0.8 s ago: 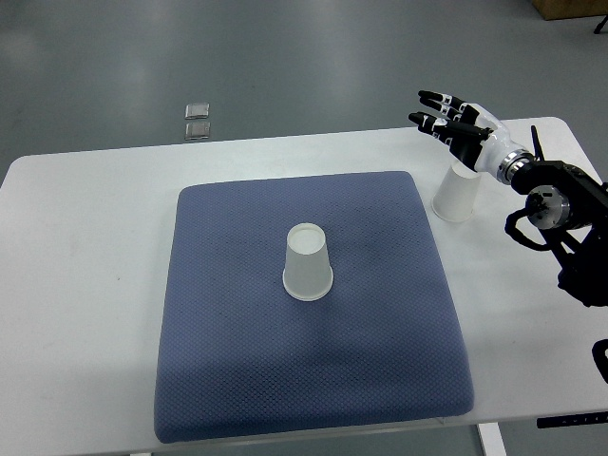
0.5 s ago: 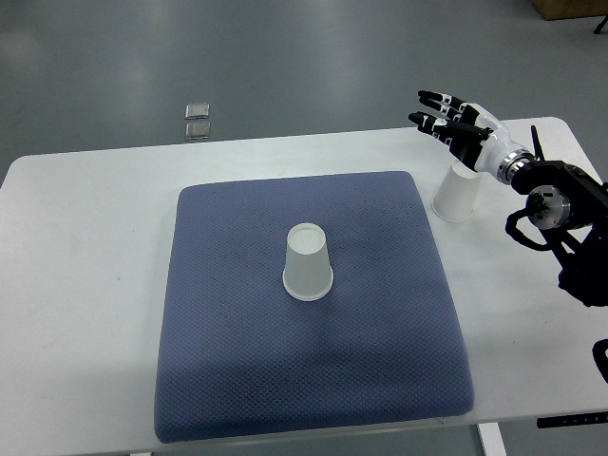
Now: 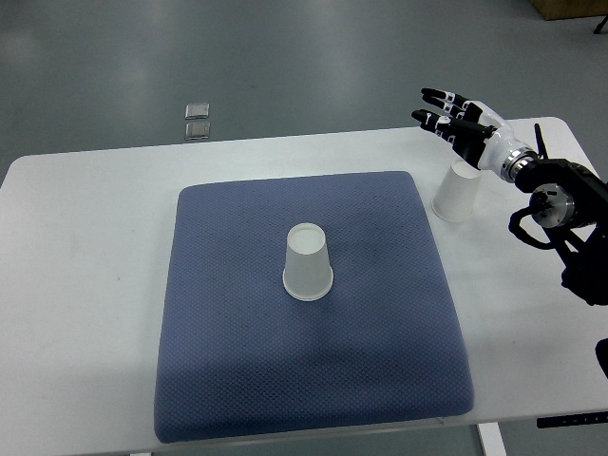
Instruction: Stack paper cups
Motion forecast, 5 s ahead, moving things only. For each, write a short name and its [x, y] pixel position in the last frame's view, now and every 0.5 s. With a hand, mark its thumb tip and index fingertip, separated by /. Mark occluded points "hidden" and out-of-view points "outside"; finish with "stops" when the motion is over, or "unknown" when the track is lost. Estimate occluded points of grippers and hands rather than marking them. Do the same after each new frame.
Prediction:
white paper cup: [457, 192] [457, 192] [457, 192] [457, 192] [457, 192] [457, 192] [457, 192] [457, 192] [458, 190] [461, 179] [435, 125]
robot hand: [412, 114]/[422, 90] [417, 111]/[426, 87] [423, 133]/[425, 105] [430, 155]/[424, 122] [436, 178]/[423, 140] [448, 187]/[432, 151] [461, 197]/[441, 161] [468, 194]/[448, 159] [467, 188]/[450, 157] [469, 176]/[456, 146] [449, 121]/[434, 87]

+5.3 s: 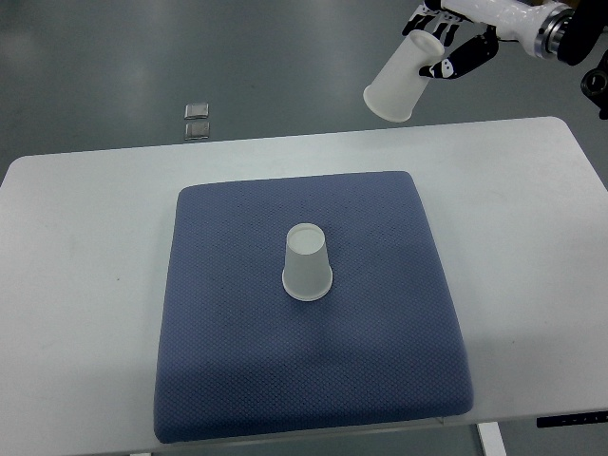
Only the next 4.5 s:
white paper cup: [402, 78] [321, 148] [290, 195] [297, 205] [303, 213] [307, 221] [311, 223] [308, 258] stops
robot hand: [421, 72]/[404, 33] [344, 137]/[312, 102] [310, 183]/[270, 154] [313, 196]/[272, 170] [318, 205]/[277, 181] [321, 213]/[281, 189] [328, 219]/[284, 197] [335, 208]/[291, 180] [357, 138]/[337, 97] [417, 103]/[433, 74]

